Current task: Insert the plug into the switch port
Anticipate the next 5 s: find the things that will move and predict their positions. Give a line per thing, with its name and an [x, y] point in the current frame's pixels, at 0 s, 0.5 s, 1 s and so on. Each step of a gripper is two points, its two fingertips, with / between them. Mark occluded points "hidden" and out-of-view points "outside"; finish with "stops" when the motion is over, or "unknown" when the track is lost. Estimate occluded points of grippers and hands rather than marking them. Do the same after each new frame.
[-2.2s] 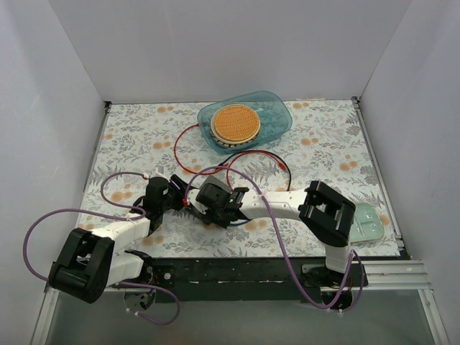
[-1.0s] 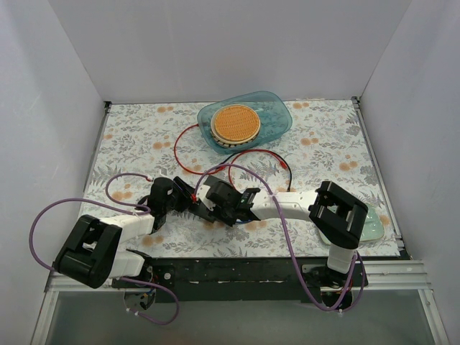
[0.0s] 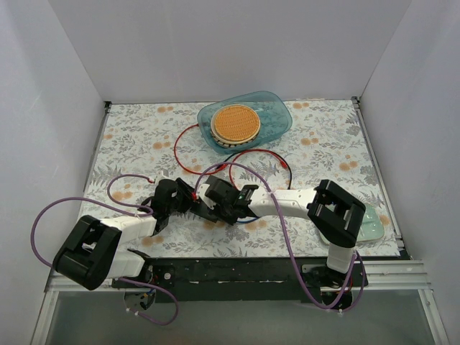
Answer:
black network switch: [208, 203] [208, 203] [208, 204] [209, 206] [213, 210] stops
robot's left gripper: [198, 200]/[204, 194] [199, 201]/[206, 195] [196, 206]/[205, 198] [196, 211]/[210, 199] [196, 215]/[212, 201] [192, 218]/[209, 204] [192, 217]/[210, 203] [192, 216]/[210, 203] [199, 197]/[217, 187] [206, 194]/[224, 184] [204, 195]/[222, 185]
robot's right gripper: [225, 217]/[225, 217] [227, 218]/[227, 218] [227, 218]/[227, 218] [221, 222]/[226, 212] [210, 207]/[221, 191] [230, 187]/[241, 176] [240, 198]/[247, 191] [244, 195]/[244, 195] [242, 180]/[242, 180] [237, 189]/[249, 180] [247, 208]/[256, 201]

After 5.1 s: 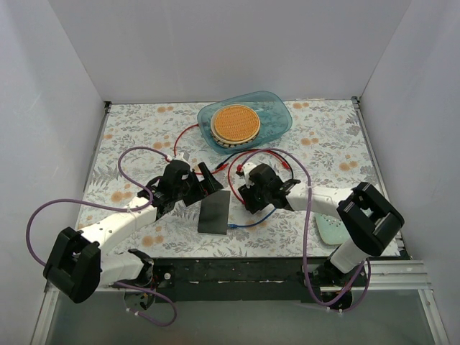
red ethernet cable: [251, 173] [251, 173] [251, 169] [251, 168] [252, 173] [252, 180] [253, 185] [255, 188] stops
robot's left gripper: [204, 196]/[222, 186] [200, 197]/[219, 188] [211, 184]/[233, 185] [232, 180]/[253, 193] [239, 183]/[255, 194] [242, 190]/[250, 196] [244, 204]/[245, 205] [244, 204]/[252, 210] [247, 205]/[264, 221] [262, 209]/[275, 226] [272, 215]/[273, 217]
robot's right gripper: [246, 208]/[255, 201] [248, 204]/[248, 204] [248, 193]/[248, 193] [250, 194]/[250, 194] [250, 192]/[250, 192] [253, 193]/[253, 193] [252, 183]/[252, 183] [261, 172]/[270, 162] [278, 173]/[295, 167] [285, 174]/[303, 171] [284, 175]/[301, 172]

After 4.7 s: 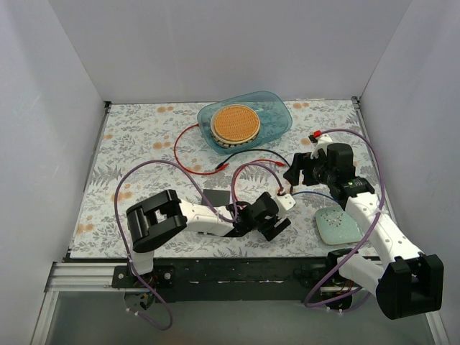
red ethernet cable: [255, 188] [252, 192] [237, 182] [244, 188] [244, 187] [244, 186] [250, 185] [258, 184] [264, 183] stops
robot's left gripper: [265, 211]/[278, 228] [267, 214]/[269, 216] [244, 162]/[247, 163] [248, 167]/[250, 169] [240, 166]/[241, 167] [239, 161]/[240, 163] [216, 142]/[229, 151] [227, 150]/[240, 156] [239, 155]/[245, 158] [243, 154]/[244, 155] [238, 150]/[239, 151]
robot's right gripper: [285, 174]/[302, 172] [284, 174]/[301, 172] [276, 169]/[290, 162] [243, 176]/[248, 162] [233, 176]/[234, 170] [228, 177]/[228, 177] [237, 167]/[237, 167] [244, 174]/[244, 174] [242, 176]/[242, 176] [239, 182]/[249, 165] [241, 171]/[251, 157]

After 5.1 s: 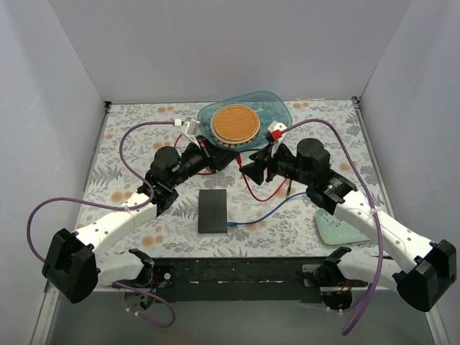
red ethernet cable: [263, 183] [262, 181] [261, 174] [271, 187] [273, 187] [273, 194] [274, 197] [272, 196] stops
robot's left gripper: [237, 150]/[238, 151] [237, 150]/[238, 150] [225, 151]/[242, 153] [196, 172]/[217, 167] [191, 200]/[210, 192] [208, 192]/[226, 186] [198, 188]/[218, 182] [202, 196]/[219, 191] [205, 196]/[221, 191] stops
robot's right gripper: [239, 168]/[249, 157] [238, 163]/[241, 160] [242, 162]/[242, 162] [251, 180]/[251, 180] [250, 198]/[250, 198] [247, 210]/[247, 210] [251, 217]/[251, 217] [248, 219]/[248, 219] [245, 219]/[245, 219] stops

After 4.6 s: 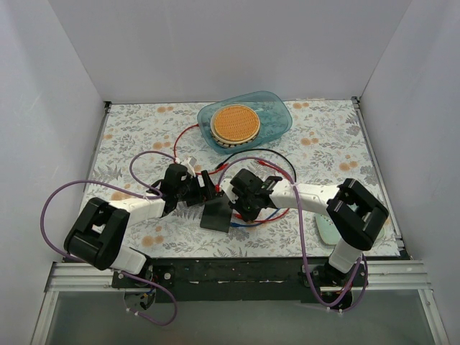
black network switch: [218, 210] [218, 209] [217, 209] [217, 211] [217, 212] [215, 214] [213, 215] [211, 215] [211, 215] [216, 219] [223, 224]
blue ethernet cable: [283, 207] [283, 207] [282, 208] [282, 209] [282, 211] [281, 212] [280, 213] [278, 213] [277, 214] [281, 216] [286, 218]
red ethernet cable: [271, 196] [271, 193] [271, 194] [270, 194] [269, 195] [268, 197] [267, 199] [265, 200] [263, 201] [266, 203] [270, 206]
robot's left gripper: [207, 199]/[222, 194] [207, 198]/[222, 193] [209, 197]/[223, 193] [210, 198]/[221, 195] [210, 199]/[218, 196] [207, 204]/[214, 200] [205, 204]/[211, 200] [203, 204]/[209, 199] [203, 204]/[209, 199] [203, 205]/[209, 200] [206, 208]/[219, 199]
robot's right gripper: [245, 219]/[245, 219] [245, 215]/[245, 215] [244, 218]/[244, 218] [242, 218]/[242, 218] [241, 219]/[241, 219] [239, 221]/[239, 221] [237, 222]/[237, 222] [233, 224]/[233, 224] [233, 225]/[233, 225] [233, 226]/[234, 225] [216, 214]/[226, 201]

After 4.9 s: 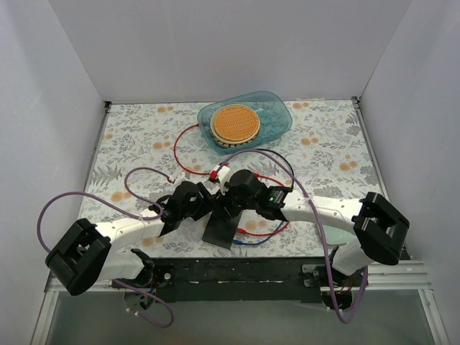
red ethernet cable: [194, 153] [194, 153] [194, 153] [195, 153] [197, 161] [205, 166] [219, 160] [224, 149] [230, 141] [233, 155] [227, 161]
black ethernet cable: [262, 165] [262, 165] [262, 165] [262, 165] [263, 165] [267, 159] [272, 152] [269, 157] [264, 167] stops
robot's left gripper: [209, 208]/[219, 202] [195, 179]/[217, 170] [204, 167]/[224, 166] [212, 165]/[230, 167] [221, 167]/[226, 167] [226, 141]/[231, 140] [235, 142]/[239, 141] [221, 140]/[243, 134] [214, 135]/[235, 134] [225, 139]/[241, 143] [229, 134]/[238, 137]
robot's right gripper: [213, 214]/[223, 202] [234, 194]/[249, 182] [251, 189]/[266, 181] [253, 189]/[268, 181] [254, 189]/[269, 182] [247, 184]/[260, 176] [232, 169]/[239, 163] [234, 149]/[234, 149] [251, 136]/[251, 136] [248, 156]/[248, 156] [244, 166]/[244, 166]

